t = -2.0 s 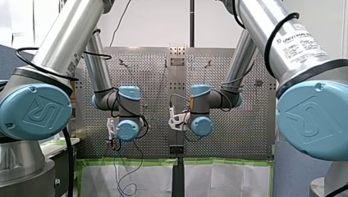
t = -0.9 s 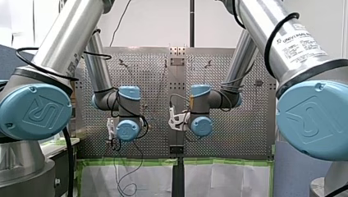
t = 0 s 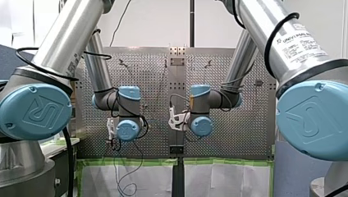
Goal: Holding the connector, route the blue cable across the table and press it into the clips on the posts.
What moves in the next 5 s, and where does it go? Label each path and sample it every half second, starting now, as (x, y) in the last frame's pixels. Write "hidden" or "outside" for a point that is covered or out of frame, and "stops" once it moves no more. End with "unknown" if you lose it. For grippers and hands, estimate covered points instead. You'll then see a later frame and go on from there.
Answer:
robot's left gripper: (142, 119) (142, 119) (142, 119) (142, 119) (142, 119) (142, 119) (142, 119) (142, 119) (142, 119) (141, 119) (135, 122)
robot's right gripper: (186, 117) (186, 117) (186, 117) (186, 117) (186, 117) (186, 117) (186, 117) (186, 117) (186, 117) (184, 118) (183, 137)

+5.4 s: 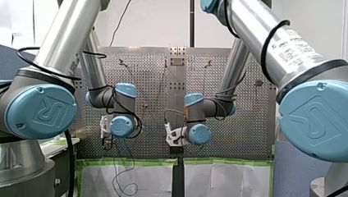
blue cable with connector: (129, 159) (131, 154) (132, 144) (131, 138) (128, 135) (125, 131) (123, 129) (122, 128) (121, 126) stops
robot's left gripper: (136, 121) (135, 109) (132, 91) (121, 81) (121, 73) (118, 70) (112, 64) (112, 62) (112, 60) (111, 61) (110, 63)
robot's right gripper: (183, 135) (178, 116) (172, 93) (166, 80) (161, 83) (158, 75) (154, 73) (151, 65) (148, 63) (146, 62) (147, 59)

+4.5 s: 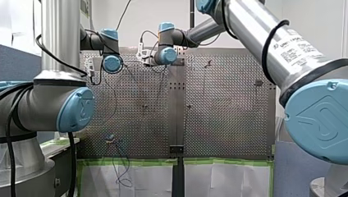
blue cable with connector: (120, 125) (119, 124) (120, 126) (120, 125) (121, 125) (121, 125) (124, 122) stops
robot's left gripper: (111, 61) (111, 63) (111, 63) (110, 66) (111, 69) (110, 70) (117, 59) (126, 54) (131, 59) (132, 61) (133, 65)
robot's right gripper: (146, 62) (147, 59) (148, 61) (150, 62) (150, 62) (150, 63) (151, 63) (153, 63) stops

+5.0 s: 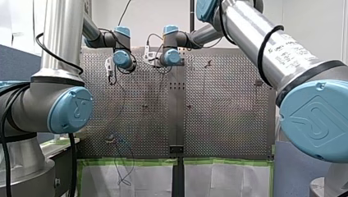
blue cable with connector: (126, 123) (125, 125) (123, 128) (127, 131) (130, 134) (134, 137) (135, 137) (136, 137) (137, 135) (138, 132) (139, 132)
robot's left gripper: (133, 65) (131, 65) (130, 70) (130, 79) (129, 97) (131, 110) (132, 105) stops
robot's right gripper: (154, 64) (154, 65) (155, 75) (157, 88) (159, 98) (159, 108) (160, 104) (161, 106) (166, 109) (170, 106) (172, 106)

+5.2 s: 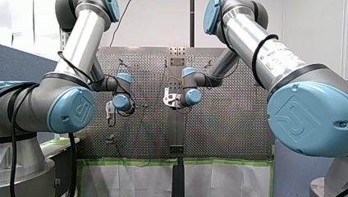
blue cable with connector: (139, 132) (140, 132) (140, 134) (140, 134) (140, 134) (140, 133) (139, 133) (139, 133) (139, 132) (138, 128) (137, 120)
robot's left gripper: (133, 108) (132, 110) (139, 104) (152, 101) (156, 106) (155, 102) (157, 107) (156, 108) (157, 108) (157, 102) (158, 91)
robot's right gripper: (173, 106) (172, 106) (173, 106) (175, 106) (176, 106) (176, 106) (176, 106) (177, 106) (176, 106) (177, 96) (177, 83)

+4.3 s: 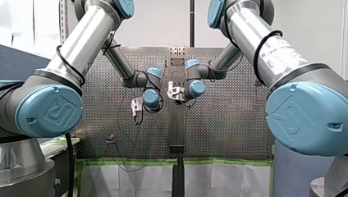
blue cable with connector: (138, 131) (138, 123) (137, 115) (137, 108) stops
robot's left gripper: (157, 106) (158, 96) (159, 83) (156, 68) (154, 55) (156, 64) (156, 62) (156, 66) (154, 63) (154, 67) (154, 69)
robot's right gripper: (177, 101) (177, 89) (178, 76) (180, 60) (181, 51) (182, 58) (183, 62) (186, 63) (189, 61) (192, 63) (193, 63)

